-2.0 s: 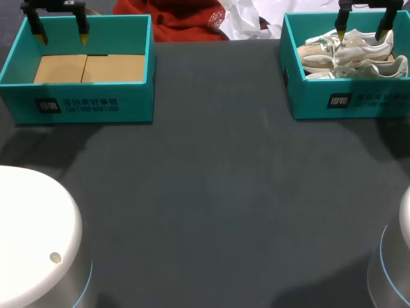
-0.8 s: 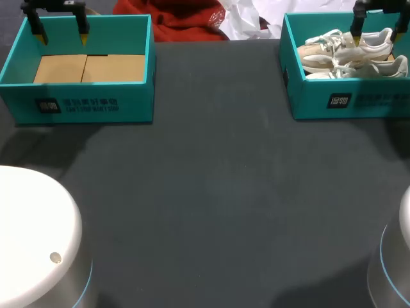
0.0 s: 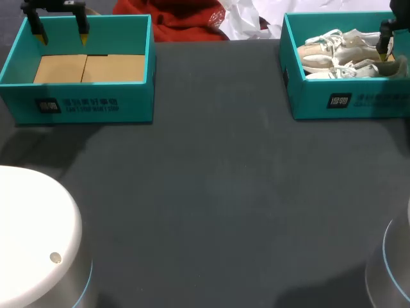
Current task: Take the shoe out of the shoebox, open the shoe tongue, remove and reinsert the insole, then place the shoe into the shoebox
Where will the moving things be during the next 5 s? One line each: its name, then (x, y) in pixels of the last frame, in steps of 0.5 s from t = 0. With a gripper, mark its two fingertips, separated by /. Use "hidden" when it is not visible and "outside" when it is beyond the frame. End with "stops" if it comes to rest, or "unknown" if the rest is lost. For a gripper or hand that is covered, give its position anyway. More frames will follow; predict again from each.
white sneaker: (356, 78) (356, 78) (356, 78) (356, 78) (358, 77) (358, 70) (360, 62) (364, 45) (367, 28) (363, 17) (330, 29)
robot's right gripper: (383, 62)/outside (390, 68)/outside (391, 72)/outside (391, 77)/outside (394, 81)/(409, 79) (401, 77)/(405, 76) (407, 64)/outside outside outside outside (396, 24)/(403, 22)

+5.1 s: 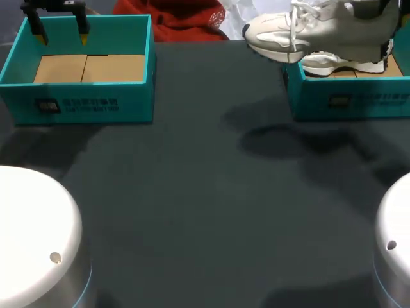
white sneaker: (324, 31) (316, 41) (292, 69) (258, 123) (242, 143) (226, 164) (214, 178) (210, 184) (205, 191) stops
robot's right gripper: (388, 31)/(395, 29) (382, 37)/(389, 35) (357, 70)/(364, 68) (324, 117)/(330, 116) (321, 122)/(328, 121) (290, 161)/(296, 160) (272, 176)/(278, 174) (267, 186)/(272, 185) (263, 189)/(269, 188) (253, 189)/(276, 185) (248, 172)/(284, 158)

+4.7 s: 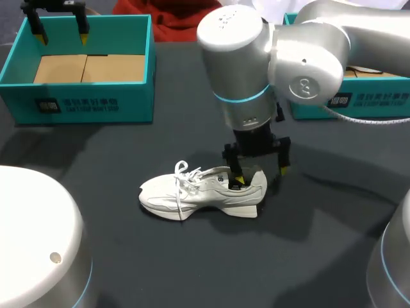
robot's right gripper: (244, 181)/(278, 173) (259, 172)/(292, 154) (279, 179)/(299, 154) (299, 183)/(303, 156) (319, 198)/(312, 167) (324, 206)/(314, 171) (315, 210)/(309, 178) (311, 208)/(306, 175) (302, 205)/(298, 174) (302, 204)/(299, 173) (283, 206)/(283, 177)

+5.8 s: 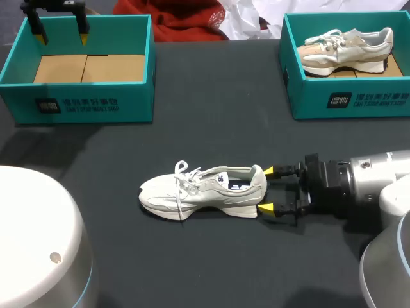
robot's left gripper: (49, 43)/(83, 43) (49, 43)/(83, 43) (49, 43)/(83, 43) (49, 43)/(83, 43) (49, 43)/(83, 43) (51, 44)/(85, 43) (81, 67)/(117, 66) (97, 81)/(135, 80) (119, 107)/(157, 106) (158, 137)/(198, 140) (174, 151)/(213, 157)
robot's right gripper: (259, 209)/(260, 181) (247, 210)/(249, 182) (241, 211)/(242, 183) stops

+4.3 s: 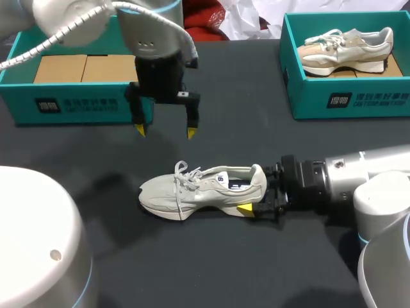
robot's left gripper: (148, 133)/(188, 136) (164, 138)/(203, 142) (189, 154)/(227, 161) (193, 162)/(230, 168) (197, 174)/(232, 182) (192, 178)/(226, 188) (189, 178)/(221, 189) (193, 178)/(213, 185) (200, 173)/(216, 178) (211, 172)/(213, 172) (197, 168)/(199, 169)

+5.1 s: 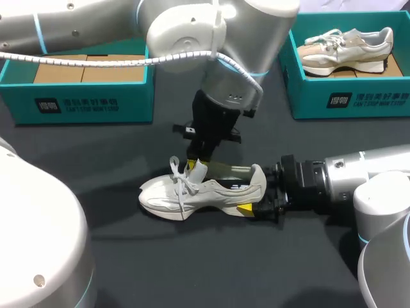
robot's left gripper: (192, 167)/(194, 167) (167, 166)/(168, 166) (151, 176)/(155, 176) (142, 182)/(152, 182) (136, 178)/(159, 178) (145, 162)/(168, 162) (165, 142)/(189, 143) (188, 133)/(206, 139) (212, 133)/(219, 140) (219, 140)/(219, 140) (224, 151)/(224, 151)

